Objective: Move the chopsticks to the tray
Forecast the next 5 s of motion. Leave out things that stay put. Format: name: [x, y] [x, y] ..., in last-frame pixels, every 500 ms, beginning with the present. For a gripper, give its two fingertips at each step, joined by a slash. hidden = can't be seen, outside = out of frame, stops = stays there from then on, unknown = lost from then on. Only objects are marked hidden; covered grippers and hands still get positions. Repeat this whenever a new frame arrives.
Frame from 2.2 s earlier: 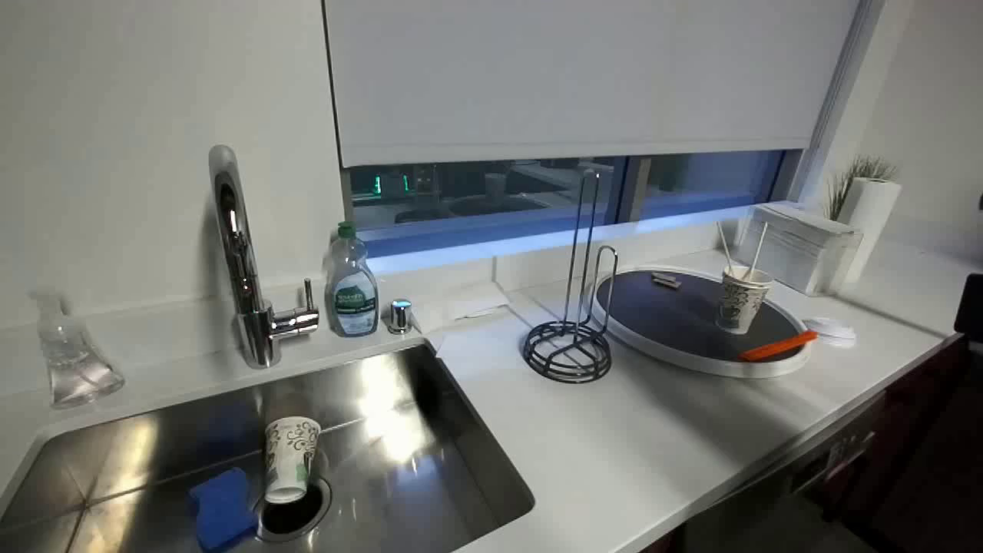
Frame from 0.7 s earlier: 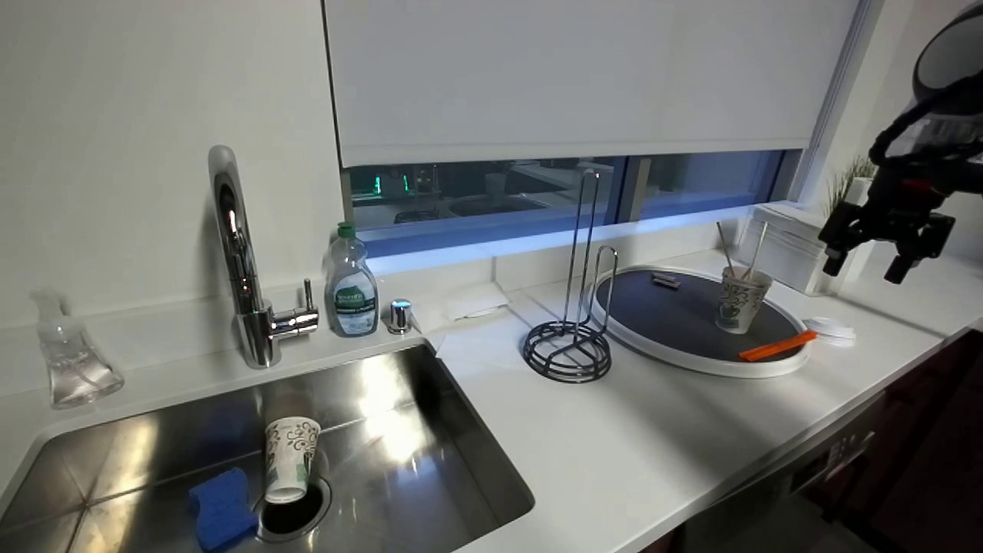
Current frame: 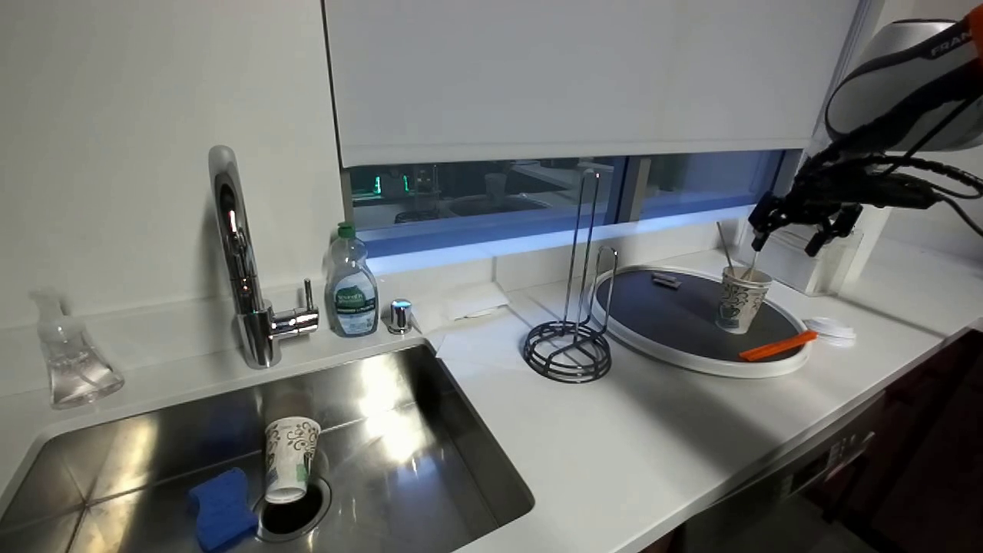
gripper: [807, 254]/[758, 250] [799, 250]/[750, 248] [798, 249]/[750, 249] [785, 249]/[739, 251] [781, 251]/[735, 254] [779, 254]/[733, 257] [769, 259]/[725, 260] [765, 260]/[723, 262] [749, 264]/[730, 265] [740, 265]/[737, 265] [737, 258]/[734, 258]

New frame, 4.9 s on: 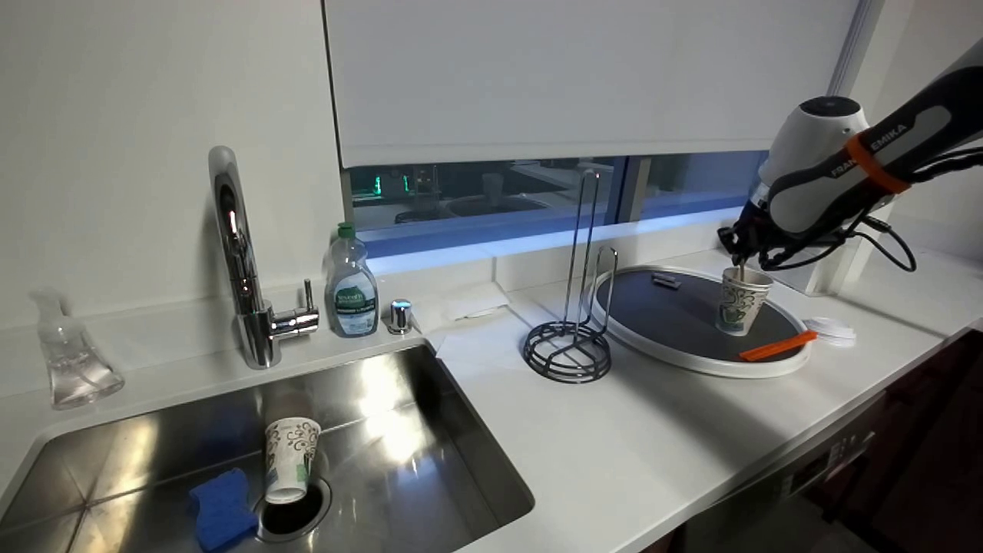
light wooden chopstick: [739, 273] [737, 252] [740, 210] [713, 221] [706, 239] [709, 260] [712, 281] [708, 297] [700, 310] [692, 323] [690, 329]
light wooden chopstick: [742, 273] [739, 252] [742, 210] [714, 221] [707, 239] [711, 260] [714, 281] [709, 297] [702, 310] [697, 321] [708, 323]
gripper: [739, 262]/[736, 262] [736, 236]/[733, 236] [742, 196]/[739, 196] [725, 192]/[722, 192] [698, 234]/[696, 234] [707, 257]/[704, 256] [703, 275]/[700, 275] [698, 290]/[695, 290] [693, 301]/[691, 302] [694, 305]/[686, 305] [703, 302]/[675, 305]

